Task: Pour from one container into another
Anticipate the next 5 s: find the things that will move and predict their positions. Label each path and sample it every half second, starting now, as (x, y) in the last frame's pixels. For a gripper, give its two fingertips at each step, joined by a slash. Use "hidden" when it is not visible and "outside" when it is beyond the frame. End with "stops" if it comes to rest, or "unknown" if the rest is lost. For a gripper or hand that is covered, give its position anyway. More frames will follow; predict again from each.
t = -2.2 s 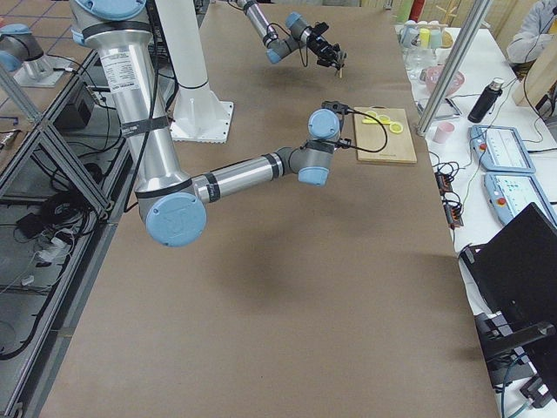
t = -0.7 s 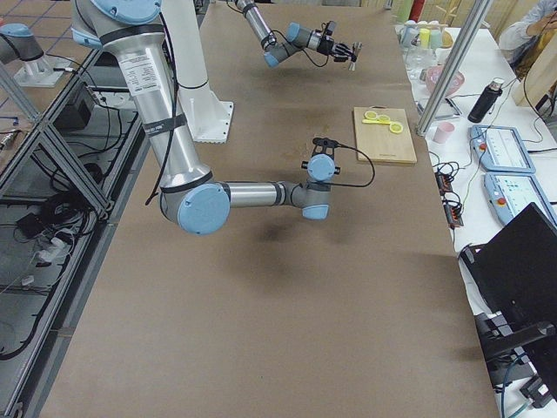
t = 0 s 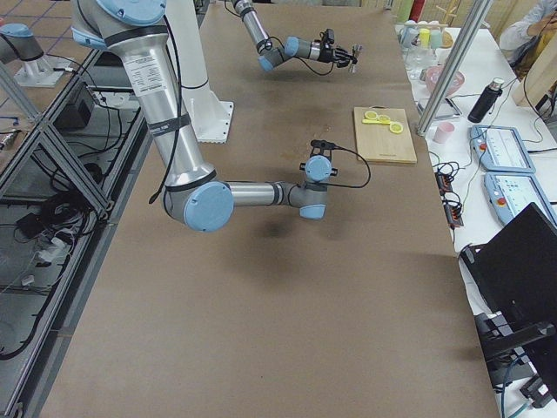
metal jigger: (355, 58) (353, 63) (351, 68) (348, 73) (344, 77) (342, 80) stops
robot's left gripper: (356, 59)/(357, 62) (355, 61)/(356, 64) (352, 69)/(353, 72) (350, 73)/(351, 75) (347, 76)/(348, 78) (343, 80)/(344, 83) (343, 80)/(344, 83) (342, 79)/(344, 84) (339, 78)/(344, 87) (333, 77)/(338, 88) (322, 70)/(326, 81)
robot's right gripper: (313, 169)/(324, 171) (315, 169)/(326, 171) (316, 168)/(327, 170) (316, 168)/(327, 170) (314, 168)/(327, 171) (314, 168)/(327, 171) (310, 167)/(331, 171) (310, 167)/(331, 171) (315, 164)/(337, 168) (317, 160)/(339, 164) (320, 158)/(341, 162)

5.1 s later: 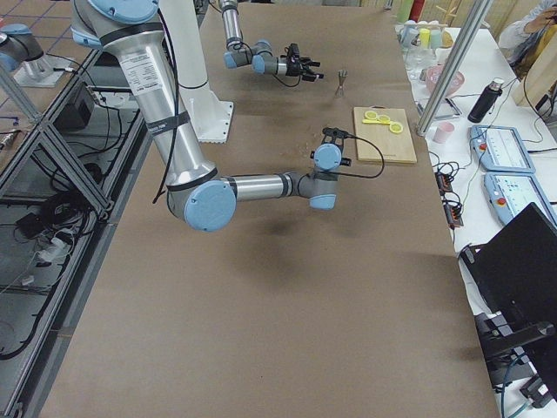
robot's left gripper: (320, 65)/(324, 76) (318, 44)/(319, 57) (328, 38)/(322, 53) (329, 40)/(319, 52) (322, 31)/(315, 38) (320, 16)/(315, 23) outside/(308, 5) outside outside stops
robot's right gripper: (321, 157)/(342, 162) (331, 158)/(352, 165) (345, 168)/(366, 179) (357, 189)/(375, 204) (360, 213)/(374, 233) (360, 228)/(371, 251) (329, 265)/(332, 294) (295, 282)/(293, 313) stops

